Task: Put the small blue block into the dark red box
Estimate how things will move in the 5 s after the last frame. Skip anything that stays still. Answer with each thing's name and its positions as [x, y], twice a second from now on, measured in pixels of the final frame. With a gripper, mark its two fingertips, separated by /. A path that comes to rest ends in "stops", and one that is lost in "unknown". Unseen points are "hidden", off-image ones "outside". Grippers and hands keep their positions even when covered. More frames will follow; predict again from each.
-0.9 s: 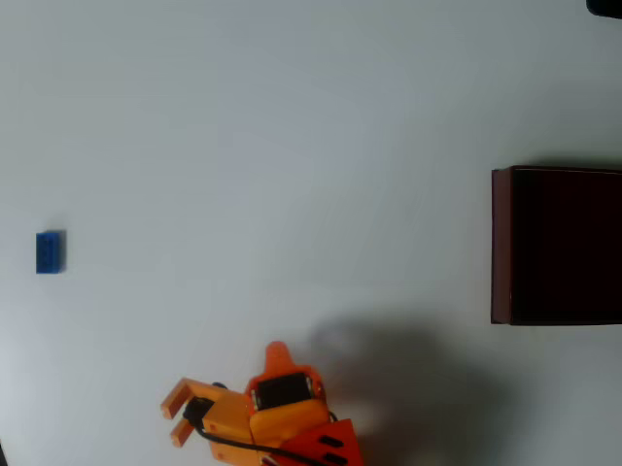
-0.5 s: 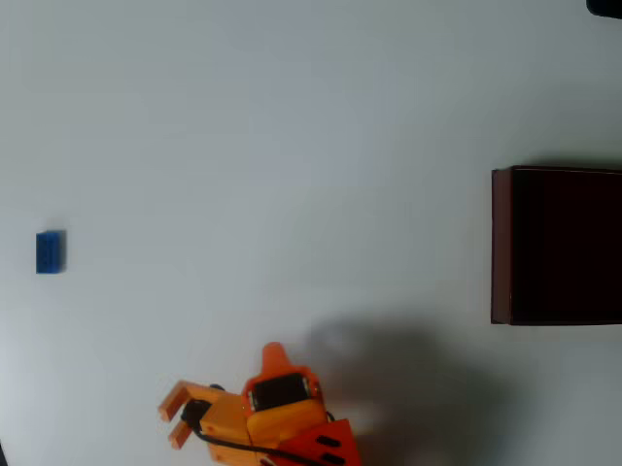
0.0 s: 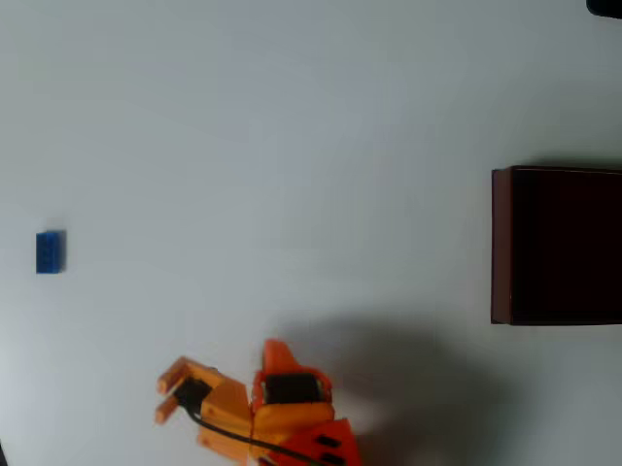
orange robot gripper: [273, 341]/[271, 349] [234, 327]/[223, 336] [125, 296]/[108, 295] [67, 279]/[49, 275] [46, 269]/[24, 264] [60, 264]/[30, 258] [64, 256]/[35, 253] [108, 232]/[85, 235] [312, 225]/[288, 233] [537, 245]/[508, 258] [503, 238]/[477, 252]

